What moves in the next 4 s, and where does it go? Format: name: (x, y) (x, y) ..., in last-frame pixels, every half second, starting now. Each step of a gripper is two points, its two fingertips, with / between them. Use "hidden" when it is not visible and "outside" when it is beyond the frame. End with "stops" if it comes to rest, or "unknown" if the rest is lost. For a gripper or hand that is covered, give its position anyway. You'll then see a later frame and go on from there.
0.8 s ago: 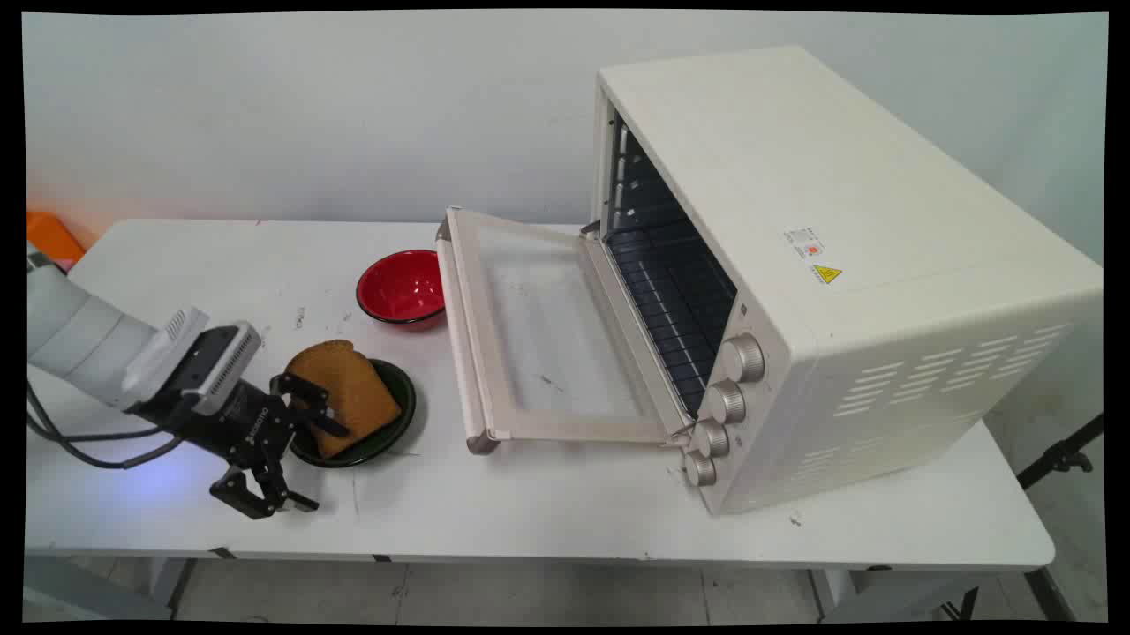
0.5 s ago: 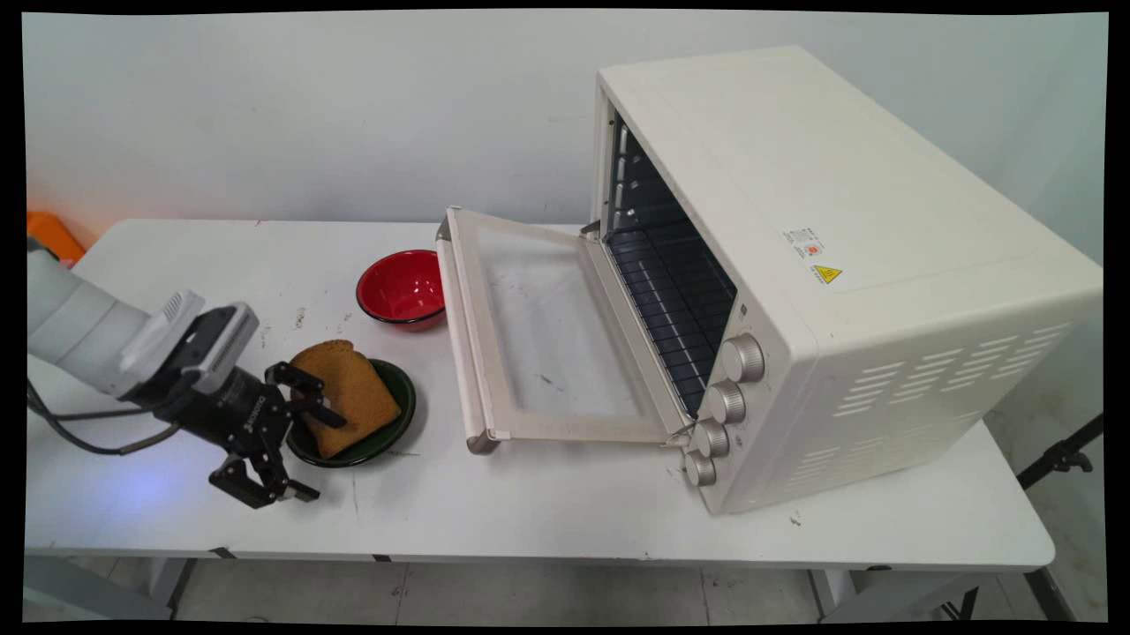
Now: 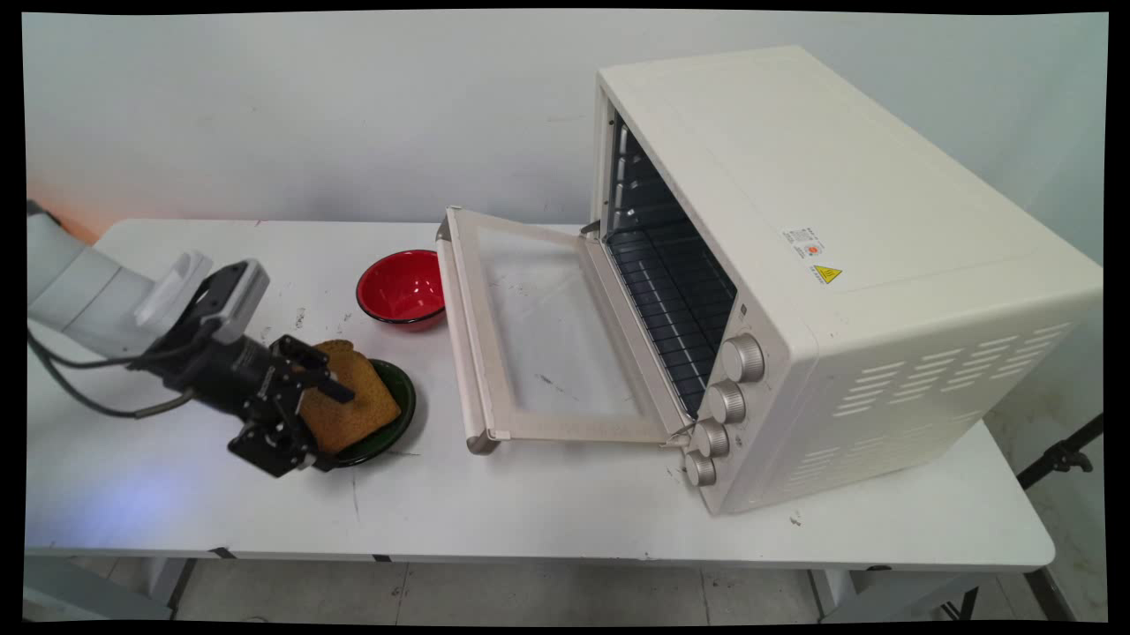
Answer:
glass oven door with handle: (549, 332) (549, 332) (549, 332) (549, 332) (549, 332) (550, 331) (556, 317) (573, 297) (622, 274)
black robot gripper: (351, 395)/(330, 464) (381, 388)/(366, 437) (412, 381)/(401, 410) (441, 374)/(435, 384) (458, 371)/(452, 381) (475, 367)/(470, 376) (499, 342)/(493, 351) (531, 306)/(526, 315) (561, 260)/(556, 270)

